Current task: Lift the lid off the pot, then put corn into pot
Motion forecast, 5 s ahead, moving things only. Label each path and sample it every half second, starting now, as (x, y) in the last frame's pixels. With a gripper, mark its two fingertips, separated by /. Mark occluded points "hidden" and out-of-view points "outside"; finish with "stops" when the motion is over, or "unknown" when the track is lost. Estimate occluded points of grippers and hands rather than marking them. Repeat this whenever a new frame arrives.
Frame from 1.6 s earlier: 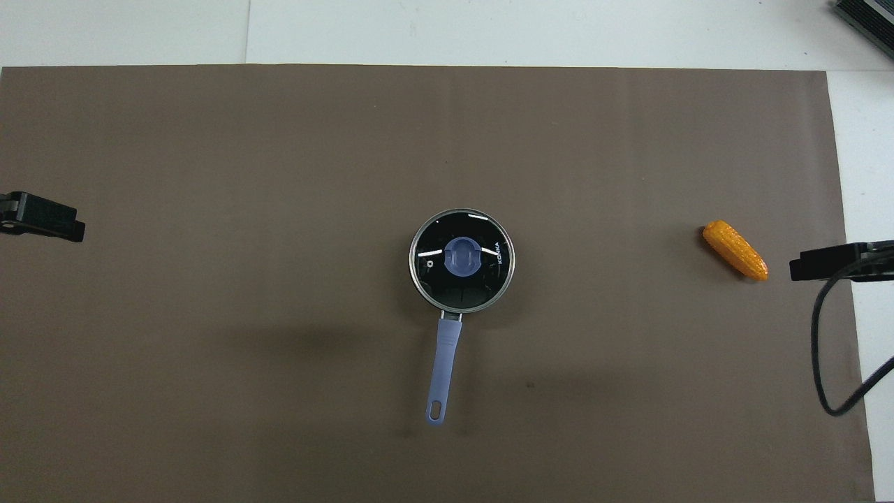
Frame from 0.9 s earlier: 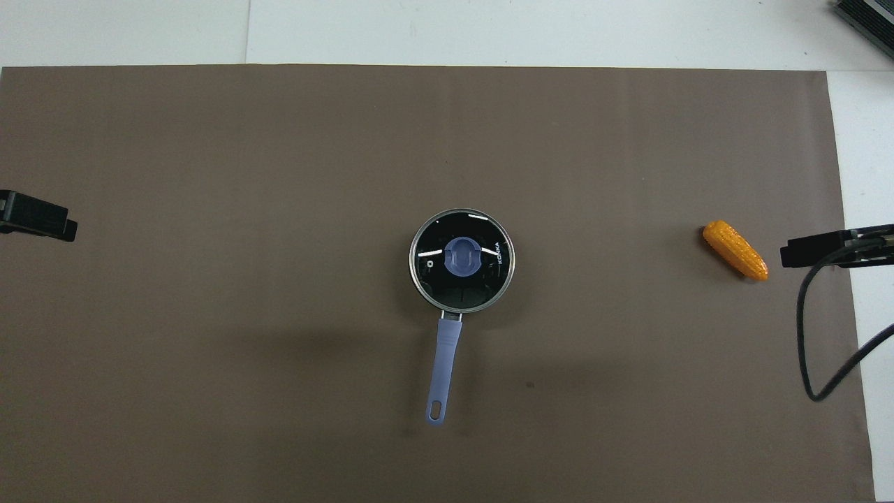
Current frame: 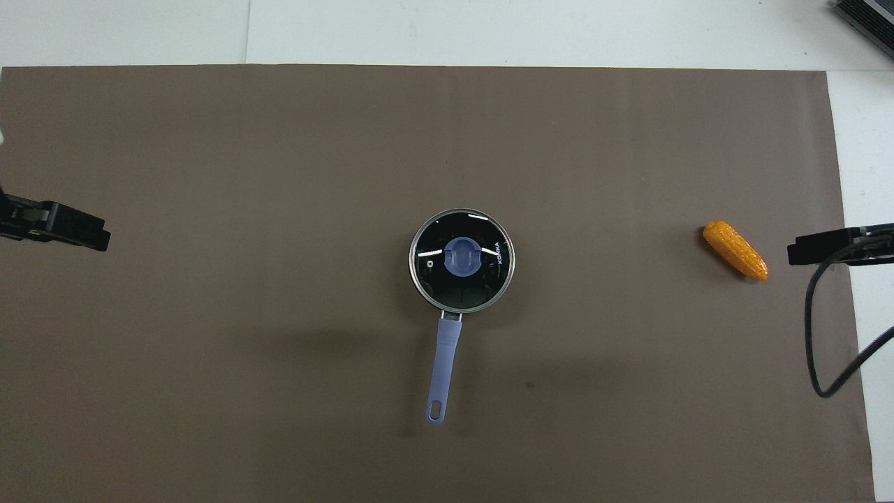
glass lid with blue knob: (461, 260) (461, 260) (461, 260) (461, 260) (461, 260) (461, 260) (461, 260) (461, 260) (457, 257) (441, 246) (371, 230)
yellow corn cob: (735, 250) (735, 250) (735, 250) (735, 250) (735, 250) (738, 248) (742, 244) (735, 248) (739, 243) (743, 232) (736, 219)
robot's left gripper: (94, 239)/(15, 232) (187, 241)/(116, 230) (283, 237)/(217, 232) (386, 252)/(326, 251) (440, 259)/(383, 258) (462, 246)/(406, 249) (480, 257)/(427, 259) (469, 256)/(435, 258) (461, 248)/(426, 251) (412, 224)/(373, 229) (302, 205)/(263, 208)
robot's right gripper: (877, 251)/(795, 255) (877, 251)/(796, 255) outside/(813, 255) (808, 229)/(743, 242) (772, 211)/(725, 236) (769, 221)/(741, 256) (756, 220)/(730, 256) (748, 230)/(729, 255) (740, 237)/(729, 250) (746, 214)/(730, 223) (730, 200)/(709, 204)

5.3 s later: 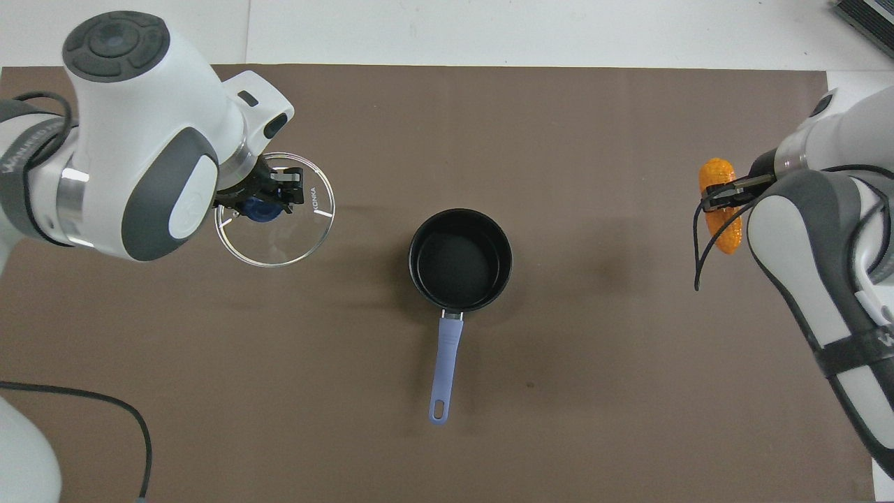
glass lid with blue knob: (275, 210) (219, 249) (179, 290) (169, 315) stops
yellow corn cob: (721, 205) (645, 219) (562, 222) (500, 219) (468, 237) (451, 255) (455, 259) stops
robot's left gripper: (249, 208)/(210, 211) (212, 248)/(176, 252) (176, 302)/(143, 305) (175, 313)/(128, 315) (172, 289)/(117, 290) (195, 254)/(139, 255) (165, 241)/(103, 243) (133, 239)/(63, 240) (119, 251)/(46, 251) (113, 249)/(39, 248) (110, 249)/(36, 249)
robot's right gripper: (718, 203)/(695, 206) (630, 222)/(607, 227) (547, 223)/(525, 228) (500, 218)/(480, 228) (467, 240)/(450, 251) (467, 245)/(451, 257) (469, 252)/(454, 264) (470, 255)/(455, 266) (480, 246)/(447, 268) (546, 206)/(494, 234) (671, 172)/(608, 191)

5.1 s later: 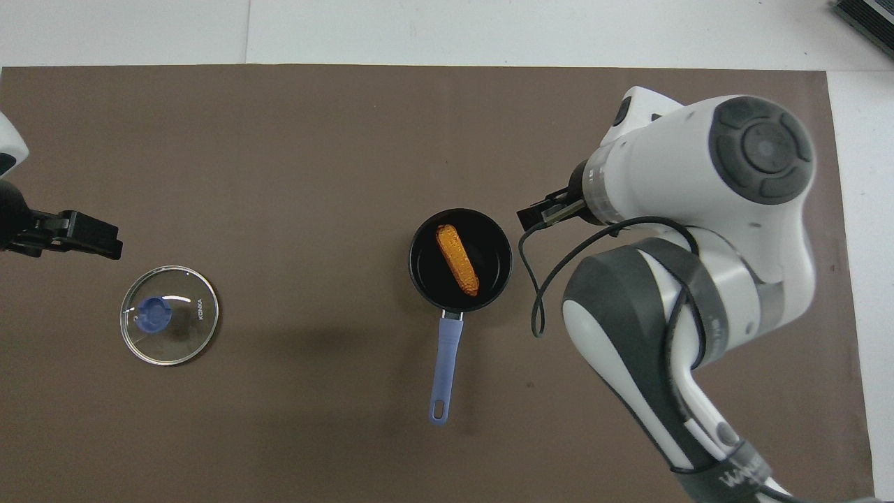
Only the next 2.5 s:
robot's right gripper: (692, 170)/(627, 187) (798, 196)/(727, 205) outside/(823, 224) outside/(846, 279) outside/(839, 241) outside/(824, 248)

